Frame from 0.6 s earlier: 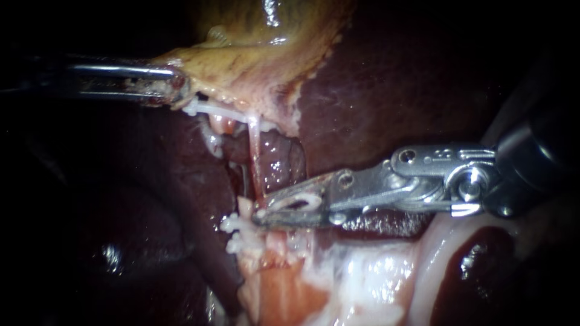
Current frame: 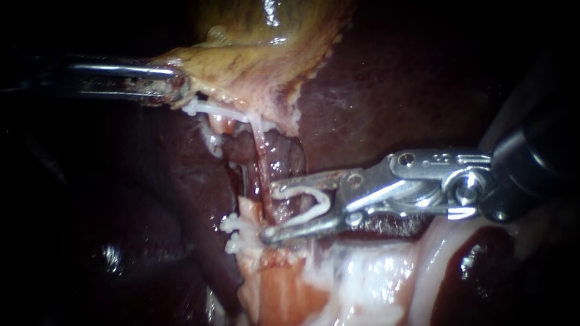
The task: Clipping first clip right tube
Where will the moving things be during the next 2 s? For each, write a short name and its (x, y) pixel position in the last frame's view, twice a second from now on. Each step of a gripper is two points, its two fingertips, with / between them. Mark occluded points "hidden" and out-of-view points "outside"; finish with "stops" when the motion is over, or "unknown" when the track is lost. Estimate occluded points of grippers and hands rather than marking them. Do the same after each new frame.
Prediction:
white surgical clip: (302, 206) (275, 225) (254, 237) (259, 253) (264, 258)
thin pink tube: (264, 172) (264, 175) (256, 177) (257, 183) (260, 186)
right gripper: (271, 187)/(263, 238) (243, 209)/(237, 259) (221, 220)/(216, 272) (219, 235)/(220, 290) (223, 244)/(226, 296)

